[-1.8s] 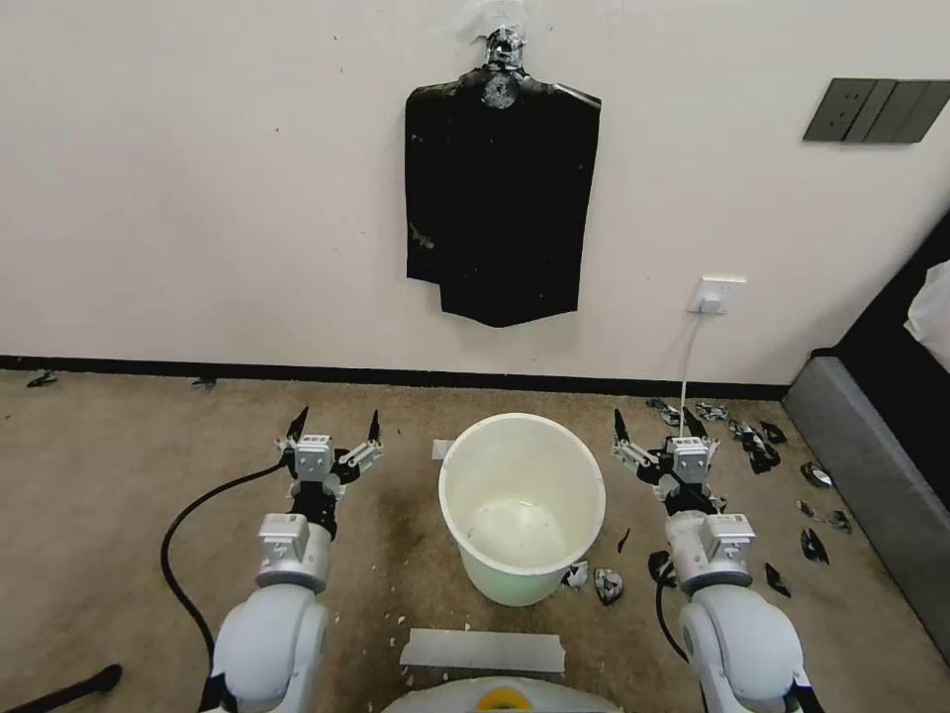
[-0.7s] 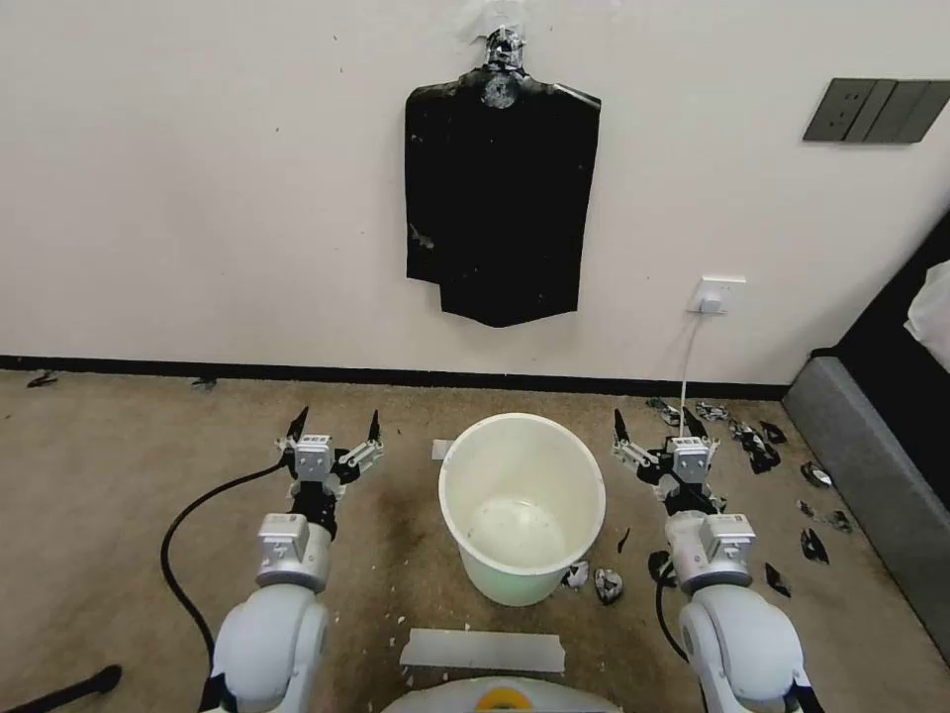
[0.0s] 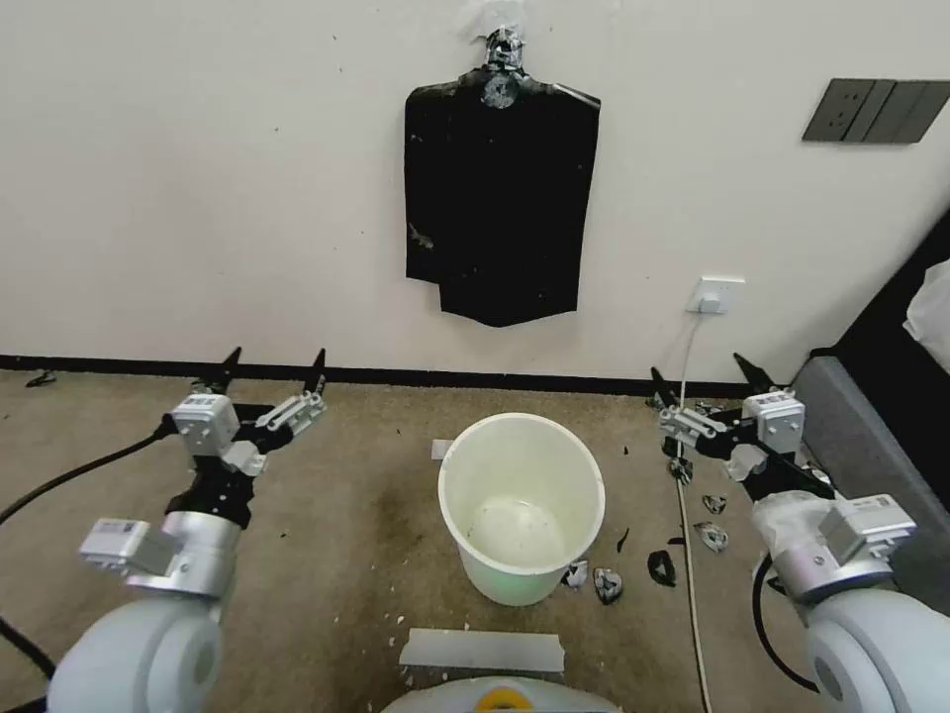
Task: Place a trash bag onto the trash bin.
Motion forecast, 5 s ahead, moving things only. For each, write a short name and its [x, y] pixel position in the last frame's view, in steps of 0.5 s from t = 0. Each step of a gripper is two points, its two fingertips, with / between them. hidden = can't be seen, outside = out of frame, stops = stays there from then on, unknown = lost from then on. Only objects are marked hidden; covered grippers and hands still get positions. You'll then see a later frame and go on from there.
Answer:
robot's left gripper: [236, 352]/[319, 353] [249, 358]/[328, 359] [234, 352]/[317, 353] [230, 361]/[314, 359] [227, 368]/[311, 365] [226, 372]/[310, 369] [232, 374]/[316, 372] stops
robot's right gripper: [744, 356]/[660, 369] [695, 332]/[618, 348] [614, 213]/[540, 241] [555, 106]/[476, 131] [535, 66]/[460, 85] [530, 74]/[468, 87] [523, 78]/[476, 87] [515, 78]/[481, 86] [514, 78]/[482, 85] [499, 80]/[498, 80] [501, 92]/[501, 92]

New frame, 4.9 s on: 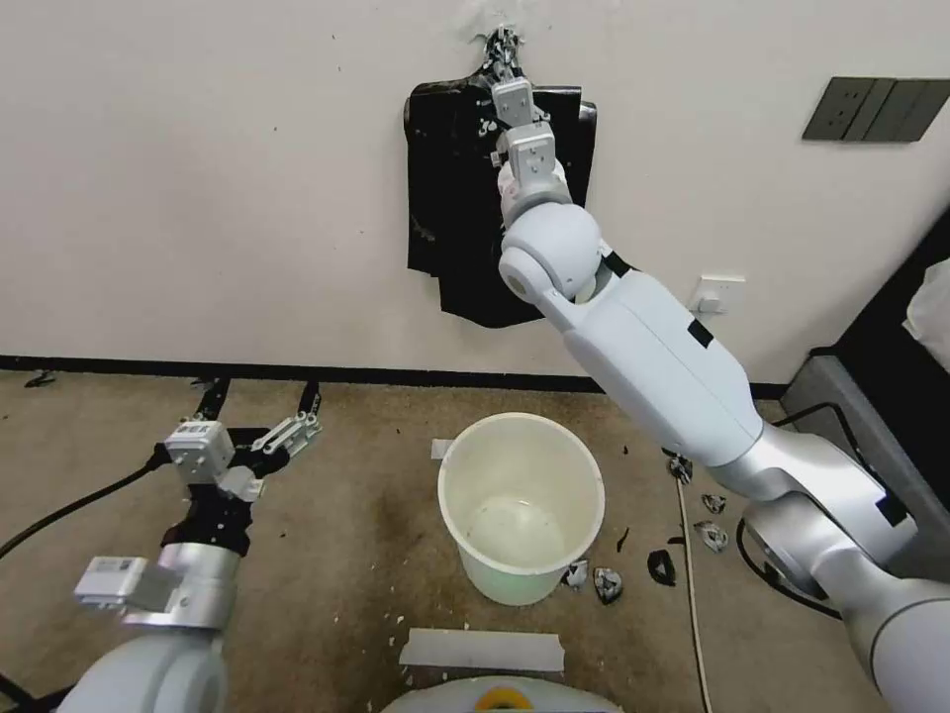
robot's left gripper: [235, 377]/[318, 374] [236, 377]/[319, 374] [236, 377]/[319, 375] [237, 377]/[320, 374] [237, 375]/[321, 373] [239, 370]/[323, 371] [266, 308]/[349, 333] [283, 211]/[354, 241] [365, 150]/[426, 177] [419, 136]/[479, 165] [423, 152]/[478, 185]
robot's right gripper: [501, 86]/[501, 86] [500, 110]/[500, 110] [500, 152]/[500, 152] [500, 196]/[500, 196] [495, 256]/[495, 256] [494, 293]/[494, 293] [479, 280]/[479, 281] [460, 270]/[460, 270] [462, 263]/[462, 264] [473, 262]/[473, 262] [480, 256]/[480, 256]

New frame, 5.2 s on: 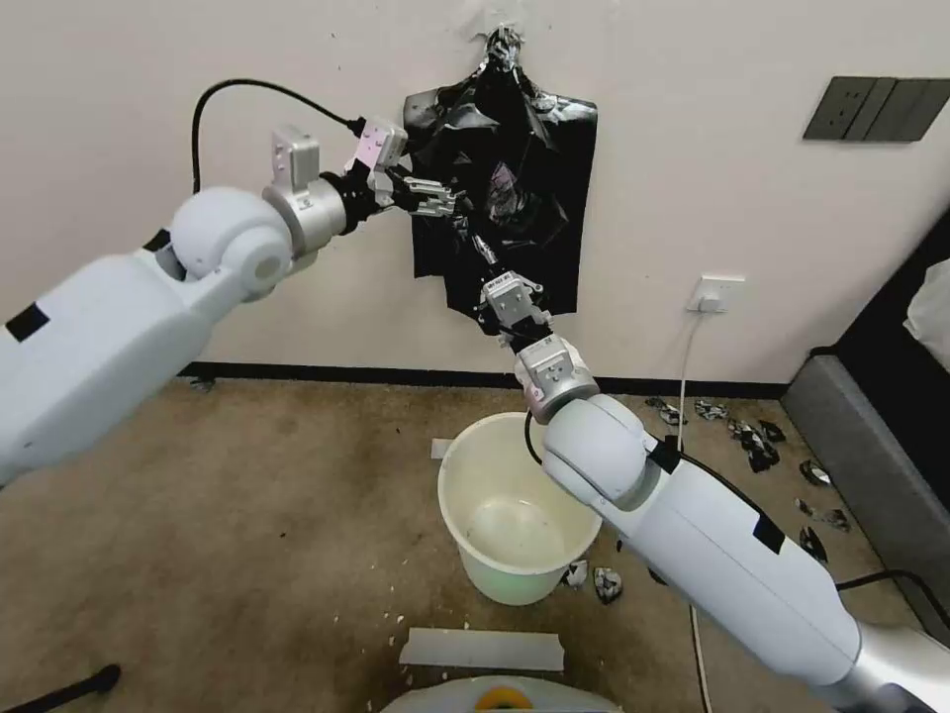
black trash bag: [493, 187] [497, 187] [502, 187] [507, 187] [508, 187] [504, 187] [501, 187] [500, 188] [500, 189] [500, 193] [498, 207]
robot's left gripper: [421, 149]/[475, 185] [444, 152]/[492, 188] [466, 166]/[512, 205] [496, 181]/[520, 202] [512, 187]/[513, 187] [500, 186]/[500, 186] [494, 184]/[494, 184] [487, 178]/[487, 178] [482, 185]/[482, 185] stops
robot's right gripper: [482, 257]/[482, 257] [492, 257]/[492, 257] [508, 258]/[507, 258] [524, 257]/[523, 257] [528, 259]/[528, 259] [547, 240]/[520, 253] [567, 151]/[495, 202] [566, 161]/[509, 219] [562, 157]/[519, 200] [551, 166]/[537, 179] [546, 170]/[545, 170]

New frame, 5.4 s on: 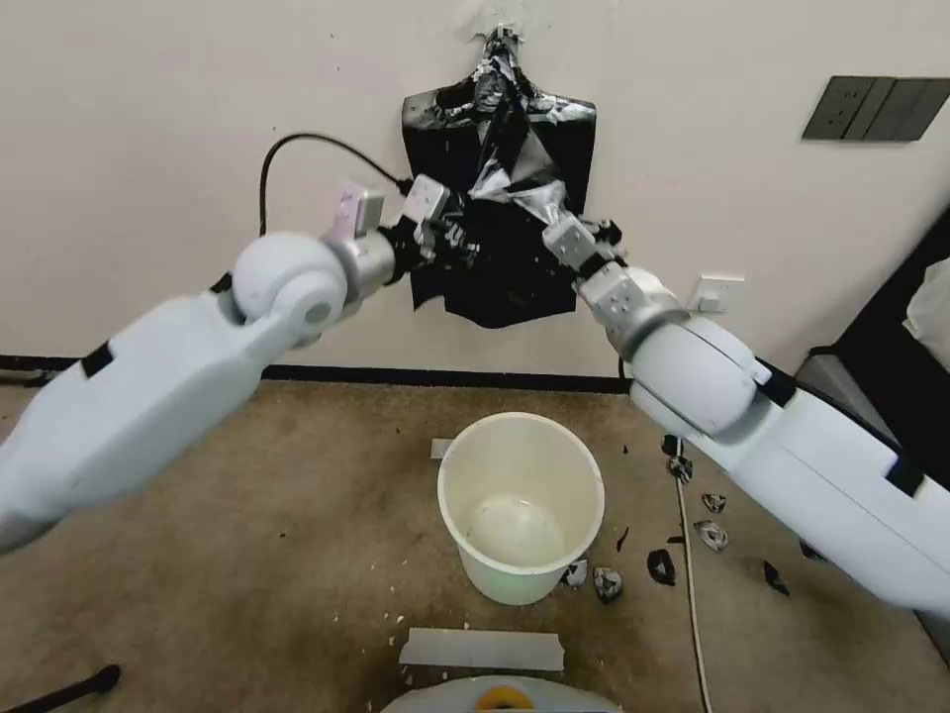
black trash bag: [497, 218] [494, 247] [518, 309] [524, 339] [533, 347] [542, 368] [539, 409] [524, 450] [517, 485] [513, 513] [515, 535]
robot's left gripper: [478, 227]/[479, 227] [450, 231]/[450, 232] [492, 283]/[492, 283] [495, 306]/[495, 306] [495, 305]/[495, 305] [509, 365]/[510, 365] [500, 401]/[501, 401] [475, 458]/[475, 458] [458, 515]/[458, 515] [439, 536]/[439, 536] [440, 569]/[440, 569]
robot's right gripper: [548, 209]/[548, 209] [567, 236]/[567, 237] [600, 304]/[600, 305] [615, 344]/[615, 345] [618, 349]/[617, 350] [620, 344]/[619, 344] [612, 371]/[612, 371] [593, 436]/[593, 436] [583, 487]/[583, 488] [589, 505]/[589, 505] [599, 527]/[599, 527]

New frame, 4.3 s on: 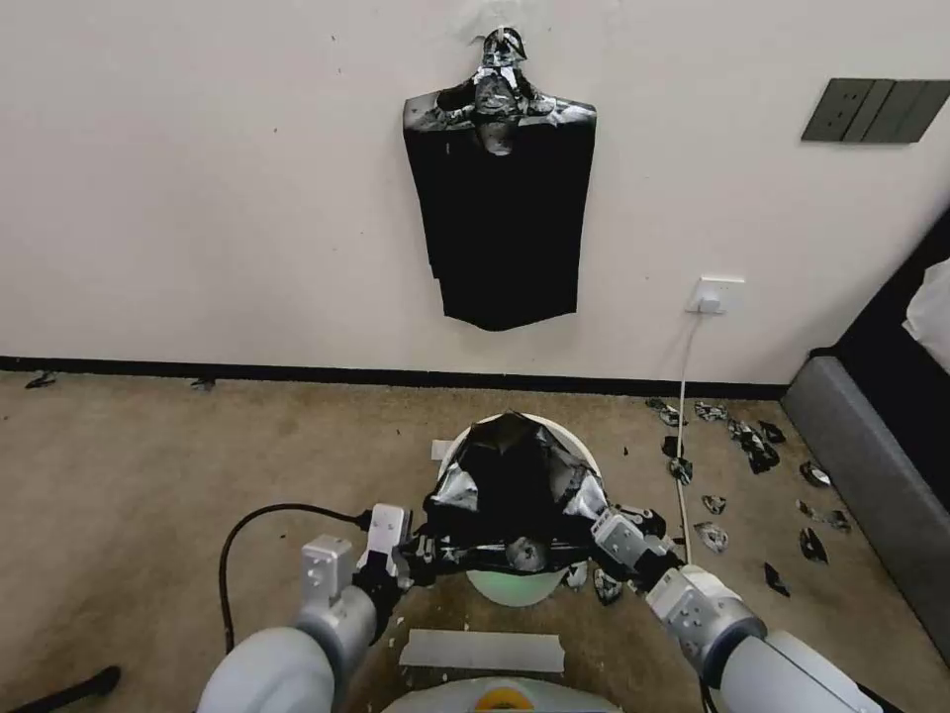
black trash bag: [512, 505] [514, 526] [516, 547] [516, 545] [515, 543] [515, 545] [515, 542] [517, 547] [521, 558] [524, 564] [526, 566]
robot's left gripper: [443, 525]/[444, 525] [438, 561]/[438, 561] [438, 573]/[438, 573] [435, 562]/[435, 562] [431, 561]/[431, 561] [427, 562]/[427, 562] [426, 543]/[427, 543] [408, 543]/[437, 549] [367, 551]/[424, 580] [369, 548]/[425, 584] [374, 545]/[430, 582]
robot's right gripper: [586, 494]/[586, 494] [595, 524]/[595, 524] [603, 531]/[603, 532] [600, 513]/[600, 514] [614, 528]/[614, 528] [615, 548]/[614, 548] [617, 540]/[617, 540] [627, 530]/[608, 552] [647, 522]/[604, 579] [647, 521]/[605, 584] [638, 526]/[595, 590]

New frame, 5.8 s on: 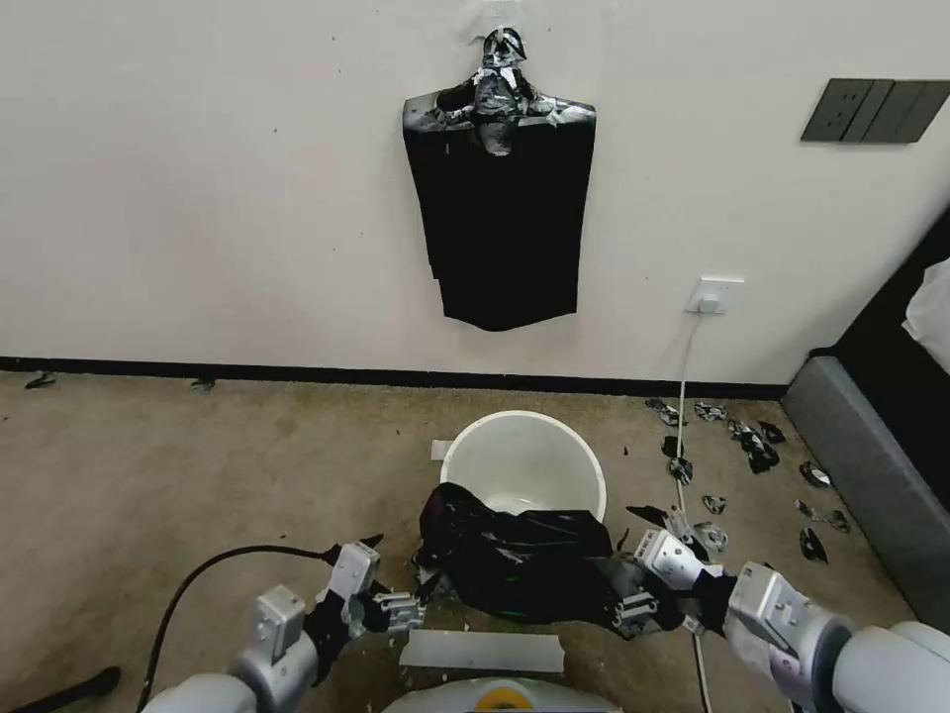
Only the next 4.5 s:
black trash bag: [528, 566] [533, 567] [533, 567] [532, 570] [518, 569] [496, 567] [473, 564] [435, 547] [398, 480] [404, 498]
white plastic trash bin: [522, 511] [522, 511] [522, 511] [522, 511] [518, 509] [510, 506] [502, 504] [487, 497] [473, 468] [481, 489]
robot's left gripper: [381, 543]/[438, 578] [378, 493]/[439, 525] [299, 441]/[372, 465] [279, 452]/[354, 473] [298, 468]/[370, 489] [304, 472]/[375, 493] [304, 473]/[376, 494] [307, 477]/[377, 498] stops
robot's right gripper: [632, 511]/[590, 582] [611, 450]/[562, 515] [564, 381]/[529, 443] [529, 397]/[506, 453] [534, 402]/[517, 446] [529, 418]/[523, 433] [531, 426]/[527, 435] [535, 425]/[530, 428] [537, 431]/[532, 430] [550, 458]/[545, 457]

